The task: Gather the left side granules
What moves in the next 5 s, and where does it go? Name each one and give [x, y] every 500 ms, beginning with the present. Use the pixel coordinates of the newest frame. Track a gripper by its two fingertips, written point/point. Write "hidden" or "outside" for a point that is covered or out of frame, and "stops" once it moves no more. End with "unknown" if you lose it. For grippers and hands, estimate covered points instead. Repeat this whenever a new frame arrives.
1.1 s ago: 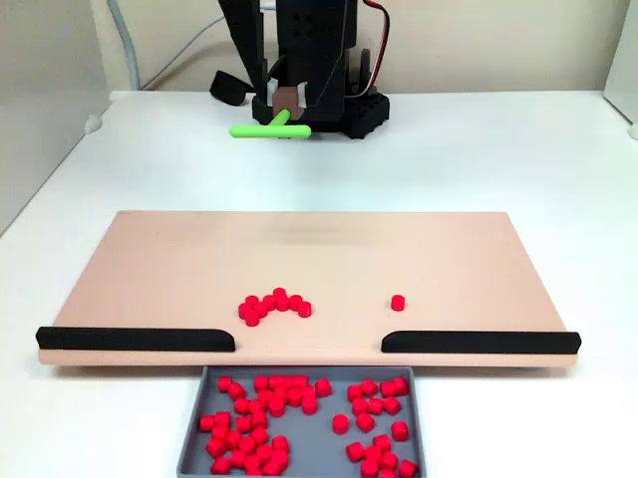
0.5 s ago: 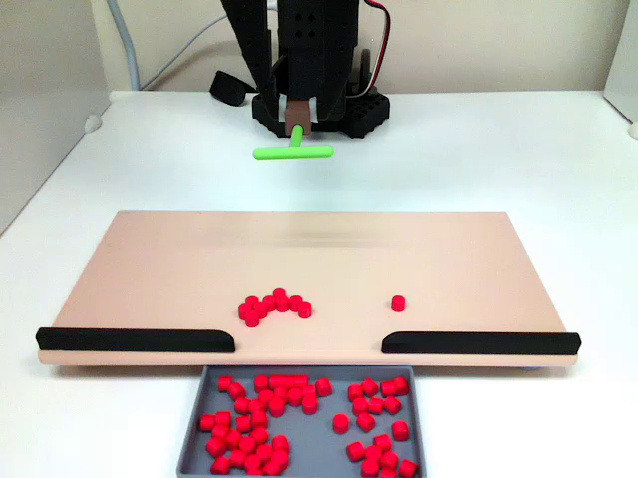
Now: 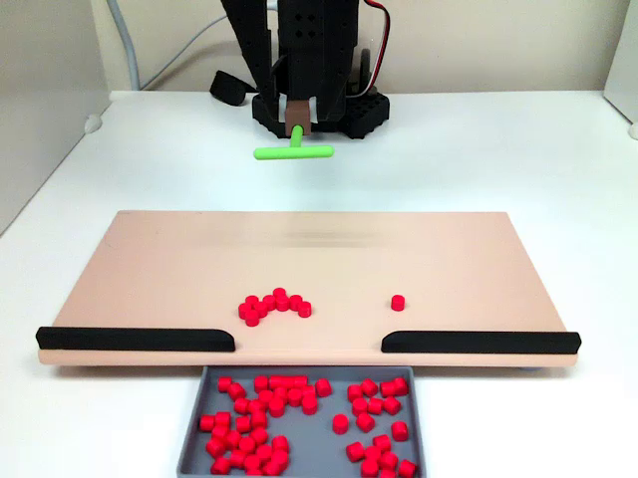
green T-shaped pusher with brown grip: [296, 133] [296, 133] [296, 137] [293, 137] [286, 141] [318, 161] [400, 193] [449, 230] [468, 250] [474, 267] [466, 285]
gripper: [287, 120]/[301, 120] [287, 120]/[301, 120] [287, 122]/[301, 122] [287, 122]/[301, 122] [293, 121]/[307, 122] [326, 136]/[337, 139] [421, 160]/[431, 165] [486, 218]/[496, 225] [505, 218]/[514, 226] [512, 245]/[518, 253] [510, 266]/[516, 275]

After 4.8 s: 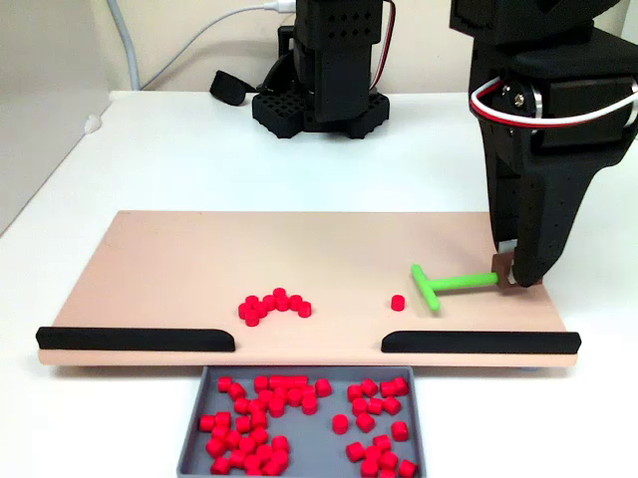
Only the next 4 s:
green T-shaped pusher with brown grip: [474, 280] [454, 294] [420, 299] [387, 304] [414, 272] [441, 239] [407, 207] [357, 174] [317, 148]
red cylindrical granule: [398, 303] [395, 303] [357, 306] [320, 310] [313, 311] [306, 313] stops
red cylindrical granule: [305, 310] [305, 310] [305, 310] [305, 310] [299, 311] [292, 312] stops
gripper: [510, 257]/[516, 265] [493, 276]/[499, 286] [466, 286]/[470, 297] [423, 293]/[426, 303] [410, 294]/[414, 305] [495, 239]/[504, 247] [411, 136]/[426, 139] [310, 135]/[326, 134] [303, 129]/[319, 129]

